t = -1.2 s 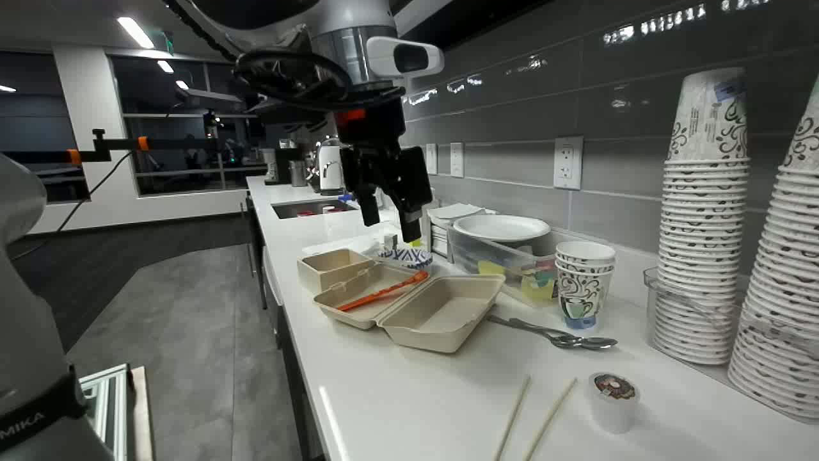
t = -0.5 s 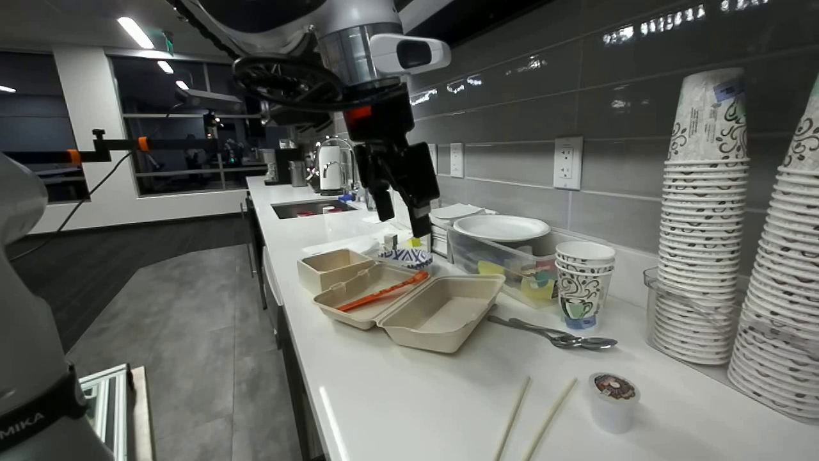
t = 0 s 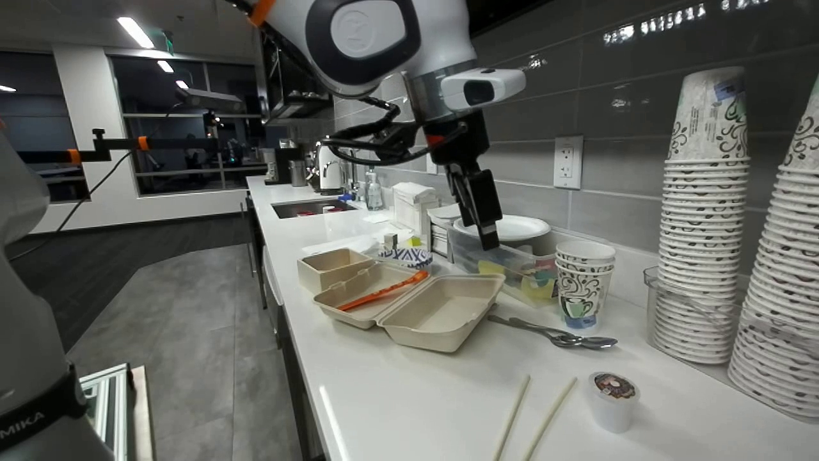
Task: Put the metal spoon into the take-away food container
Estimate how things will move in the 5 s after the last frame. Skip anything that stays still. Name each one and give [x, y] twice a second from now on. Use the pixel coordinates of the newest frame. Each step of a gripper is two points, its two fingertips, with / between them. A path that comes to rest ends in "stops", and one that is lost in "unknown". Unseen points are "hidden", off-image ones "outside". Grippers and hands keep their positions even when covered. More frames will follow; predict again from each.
gripper: [491, 248]/[471, 227] [528, 294]/[525, 266] [533, 338]/[545, 308] [538, 346]/[547, 325] [543, 339]/[547, 330] [542, 341]/[546, 331] [535, 338]/[539, 327] [529, 340]/[533, 328] [529, 337]/[532, 325] [530, 345]/[533, 331] [533, 349]/[534, 340]

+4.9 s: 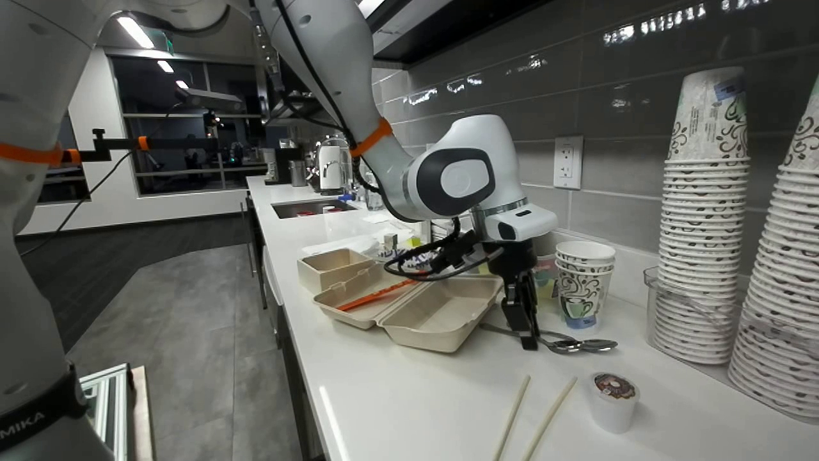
metal spoon: [536, 339] [551, 338] [558, 323] [536, 289] [451, 258] [420, 254] [397, 255] [375, 257] [380, 272] [385, 287] [388, 296]
gripper: [531, 348]/[533, 337] [539, 353]/[539, 350] [568, 328]/[568, 326] [540, 287]/[539, 287] [452, 254]/[451, 255] [410, 244]/[408, 245] [407, 240]/[405, 241] [391, 251]/[388, 252] [388, 263]/[384, 263] [389, 276]/[386, 276] [398, 267]/[379, 265]

